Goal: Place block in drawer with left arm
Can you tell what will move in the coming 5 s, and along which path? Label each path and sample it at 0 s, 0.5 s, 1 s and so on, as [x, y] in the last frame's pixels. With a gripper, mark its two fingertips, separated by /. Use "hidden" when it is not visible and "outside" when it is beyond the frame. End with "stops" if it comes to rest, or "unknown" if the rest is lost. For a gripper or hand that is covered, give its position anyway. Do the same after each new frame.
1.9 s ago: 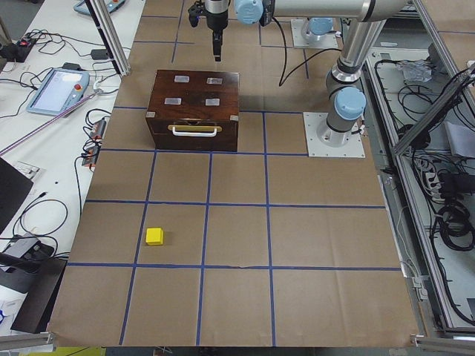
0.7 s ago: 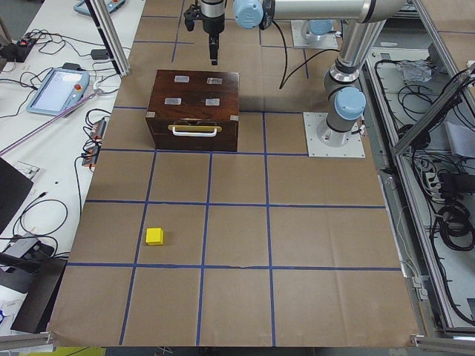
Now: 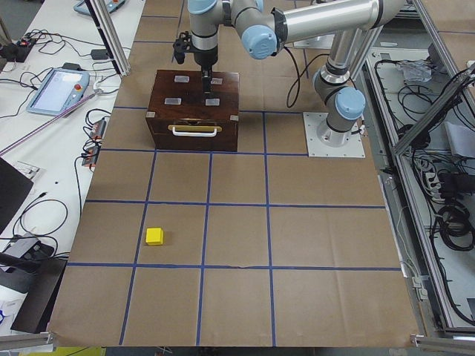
robot's left gripper: [208, 97]/[208, 79] [205, 122]/[206, 100] [201, 133]/[203, 110] [194, 139]/[195, 117] [191, 145]/[192, 122] [190, 150]/[192, 128] [190, 153]/[193, 131] [190, 155]/[192, 134] [189, 156]/[191, 135] [188, 160]/[191, 138] [188, 166]/[192, 145]

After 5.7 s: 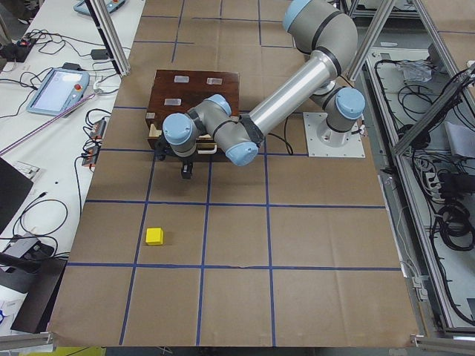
wooden drawer with white handle: [193, 126] [193, 129] [193, 132] [192, 136] [192, 139] [192, 141] stops
robot's left gripper: [190, 174]/[193, 152] [189, 177]/[193, 156] [189, 180]/[192, 159] [188, 184]/[192, 163] [189, 188]/[192, 167] [189, 193]/[193, 171] [185, 190]/[189, 168] [175, 193]/[180, 170] [158, 207]/[164, 183] [144, 228]/[150, 203] [143, 240]/[148, 215]

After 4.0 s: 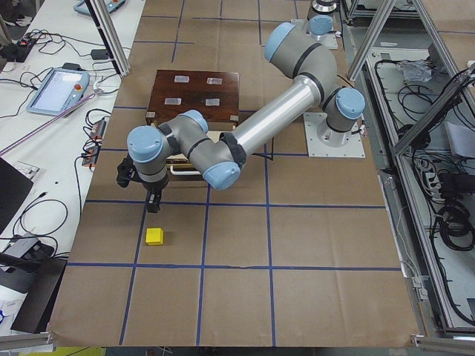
yellow block: [154, 236] [154, 236] [154, 236] [154, 236] [154, 236] [155, 235] [167, 216] [179, 197] [184, 174] [188, 151] [191, 128]
robot's left gripper: [157, 208]/[163, 185] [144, 230]/[149, 205] [144, 240]/[149, 215] [147, 244]/[152, 220] [152, 246]/[155, 223] [152, 242]/[155, 228] [153, 232]/[156, 218] [174, 206]/[176, 191] [189, 181]/[191, 167] [197, 163]/[197, 149] [190, 133]/[192, 121]

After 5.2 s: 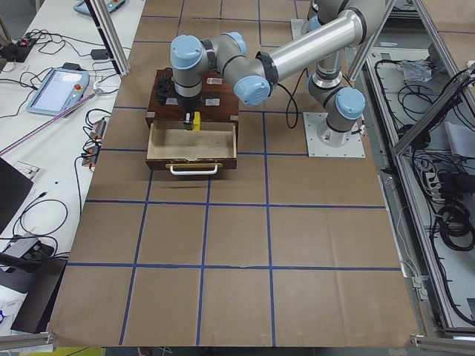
yellow block: [192, 121] [191, 126] [191, 133] [191, 139] stops
robot's left gripper: [190, 129]/[191, 117] [190, 133]/[191, 121] [189, 139]/[189, 127] [188, 142]/[189, 126] [187, 140]/[189, 120] [193, 127]/[192, 108] [199, 97]/[197, 78] [211, 71]/[209, 54] [221, 64]/[220, 49] [222, 65]/[222, 50] [222, 66]/[222, 52]

